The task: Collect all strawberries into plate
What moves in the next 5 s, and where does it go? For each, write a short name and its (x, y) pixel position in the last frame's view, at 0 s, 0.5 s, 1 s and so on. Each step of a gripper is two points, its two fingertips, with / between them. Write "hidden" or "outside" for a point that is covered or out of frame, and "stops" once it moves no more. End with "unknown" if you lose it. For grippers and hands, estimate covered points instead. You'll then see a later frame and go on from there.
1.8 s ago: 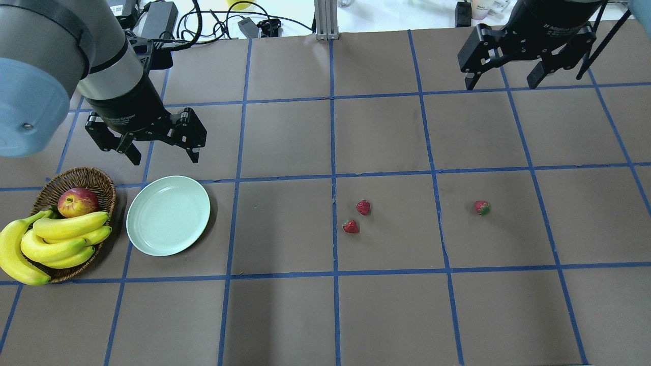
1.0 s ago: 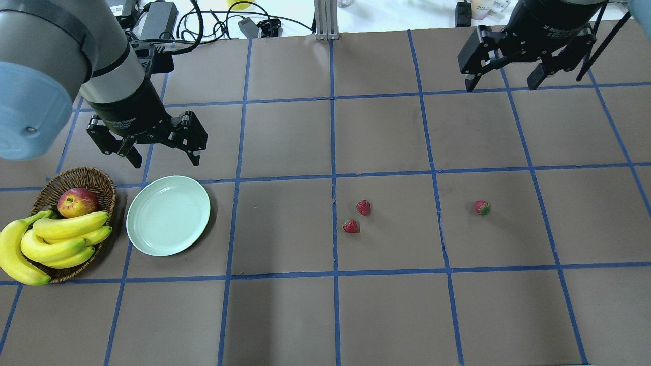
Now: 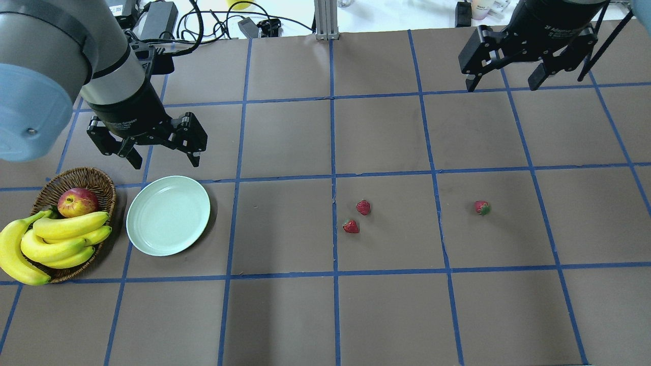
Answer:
robot's right gripper: (468, 85)/(526, 84) (468, 87)/(525, 85) (432, 96)/(488, 98) (365, 135)/(414, 141) (325, 186)/(362, 201) (334, 215)/(369, 230) (337, 222)/(371, 235) (340, 222)/(364, 231) (340, 220)/(354, 225) (299, 207)/(314, 209) (270, 223)/(285, 223)

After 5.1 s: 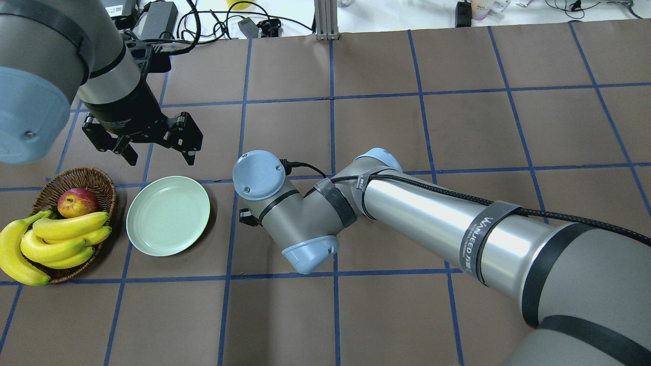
red strawberry: hidden hidden hidden hidden (363, 207) (363, 207) (366, 207) (348, 203) (317, 213) (305, 223) (303, 225)
robot's right gripper: (269, 223)/(284, 223) (263, 219)/(295, 217) (312, 199)/(351, 194) (349, 199)/(386, 197) (350, 206)/(387, 204) (352, 210)/(386, 208) (359, 209)/(374, 208) (349, 199)/(362, 199) (308, 213)/(321, 213) (295, 220)/(310, 222) (310, 183)/(346, 191)

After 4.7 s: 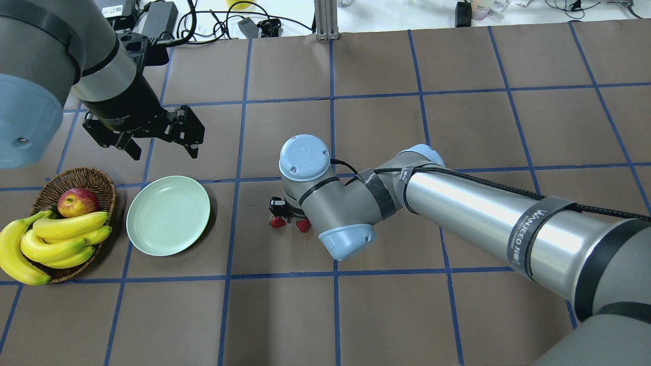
red strawberry with green cap: hidden hidden hidden (482, 207) (482, 207) (483, 207) (486, 204) (440, 181) (346, 188) (326, 194) (309, 198)
robot's right gripper: (292, 217)/(313, 220) (341, 169)/(380, 178) (439, 174)/(482, 179) (463, 200)/(503, 201) (465, 205)/(502, 201) (470, 209)/(500, 205) (478, 205)/(491, 204) (431, 180)/(445, 179) (340, 188)/(353, 189) (311, 202)/(323, 203) (304, 199)/(318, 201)

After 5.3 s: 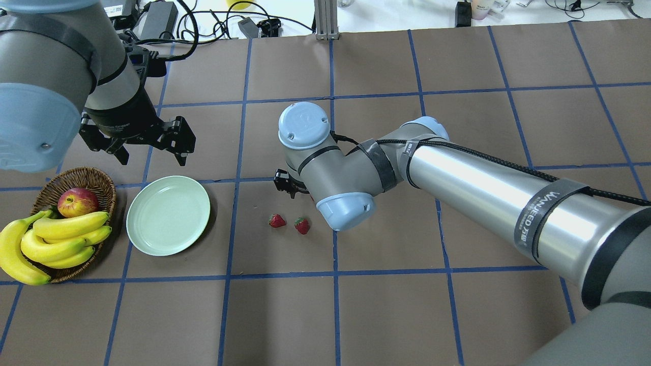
red strawberry: (277, 221) (277, 221) (277, 221) (277, 221) (277, 221) (277, 221) (277, 221) (278, 216) (253, 193) (215, 183) (182, 198)
robot's left gripper: (129, 161)/(182, 161) (133, 164)/(185, 163) (183, 174)/(227, 163) (228, 196)/(265, 179) (251, 206)/(285, 190) (256, 220)/(288, 205) (261, 225)/(286, 214) (273, 223)/(284, 218) (252, 193)/(264, 188) (203, 177)/(216, 174) (163, 201)/(177, 199)
robot's right gripper: (297, 195)/(322, 200) (345, 164)/(386, 169) (442, 111)/(492, 109) (454, 78)/(512, 72) (450, 82)/(506, 73) (451, 76)/(507, 67) (452, 74)/(507, 66) stops

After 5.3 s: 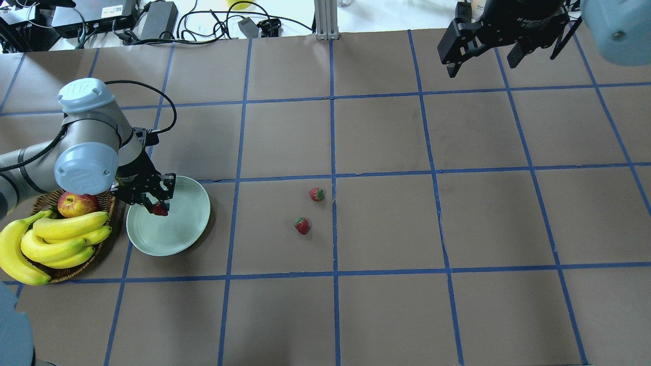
red strawberry: (302, 226) (302, 226) (302, 226) (302, 226) (302, 226) (302, 225) (302, 225) (272, 189) (207, 181) (167, 192) (152, 202)
robot's left gripper: (154, 211)/(167, 208) (145, 212)/(168, 208) (158, 187)/(196, 181) (230, 190)/(268, 179) (278, 213)/(312, 198) (288, 229)/(316, 216) (299, 226)/(310, 221) (273, 190)/(286, 186) (196, 177)/(211, 175) (155, 196)/(169, 195) (140, 204)/(154, 203)

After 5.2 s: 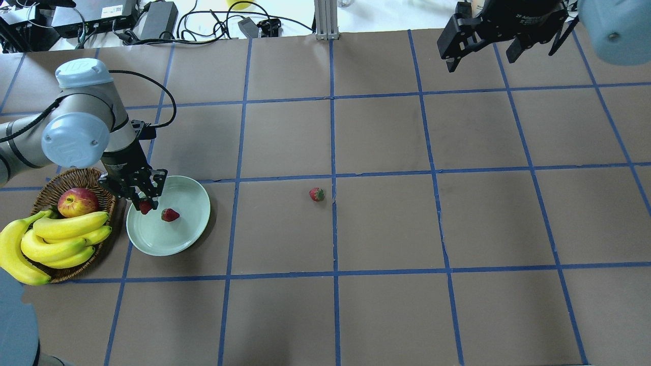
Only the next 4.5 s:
red strawberry: (145, 206) (146, 211) (147, 217) stops
red strawberry with green cap: (316, 194) (316, 194) (316, 194) (316, 194) (316, 194) (314, 192) (311, 188) (308, 184) (267, 173) (216, 161)
robot's left gripper: (141, 209)/(155, 208) (137, 210)/(159, 209) (139, 184)/(178, 180) (220, 175)/(257, 165) (269, 197)/(302, 181) (291, 209)/(320, 186) (297, 208)/(323, 185) (309, 201)/(319, 192) (278, 169)/(289, 163) (200, 169)/(213, 165)

